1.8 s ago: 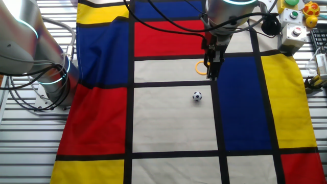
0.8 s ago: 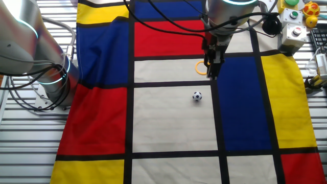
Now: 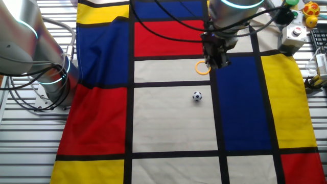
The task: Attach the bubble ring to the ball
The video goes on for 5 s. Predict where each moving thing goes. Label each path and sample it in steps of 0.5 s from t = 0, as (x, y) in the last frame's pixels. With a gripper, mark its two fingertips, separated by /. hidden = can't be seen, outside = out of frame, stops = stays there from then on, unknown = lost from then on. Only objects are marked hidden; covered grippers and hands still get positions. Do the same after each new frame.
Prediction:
gripper: (209, 63)/(211, 67) (221, 59)/(221, 59) (224, 58)/(224, 58) (224, 59)/(224, 59) (224, 59)/(224, 59) (224, 59)/(224, 59) (224, 58)/(224, 58) (227, 51)/(230, 54) (220, 58)/(224, 61) (211, 58)/(218, 64) (211, 58)/(218, 65)

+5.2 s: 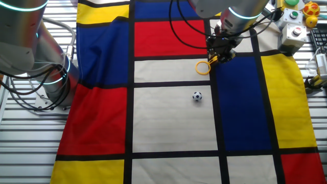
orange bubble ring with handle: (206, 65) (206, 65) (208, 69) (211, 72) (208, 81) (206, 87) (202, 90) (201, 91) (201, 93) stops
gripper: (211, 59)/(217, 64) (213, 60)/(216, 63) (215, 60)/(217, 62) (218, 65)/(220, 67) (214, 76)/(216, 78) (212, 81)/(214, 83) (208, 83)/(211, 85) (206, 85)/(209, 87) stops

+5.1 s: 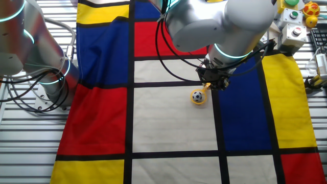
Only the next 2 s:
gripper: (206, 87)/(208, 89) (205, 87)/(209, 89) (207, 84)/(210, 86) (212, 70)/(212, 70) (214, 46)/(214, 46)

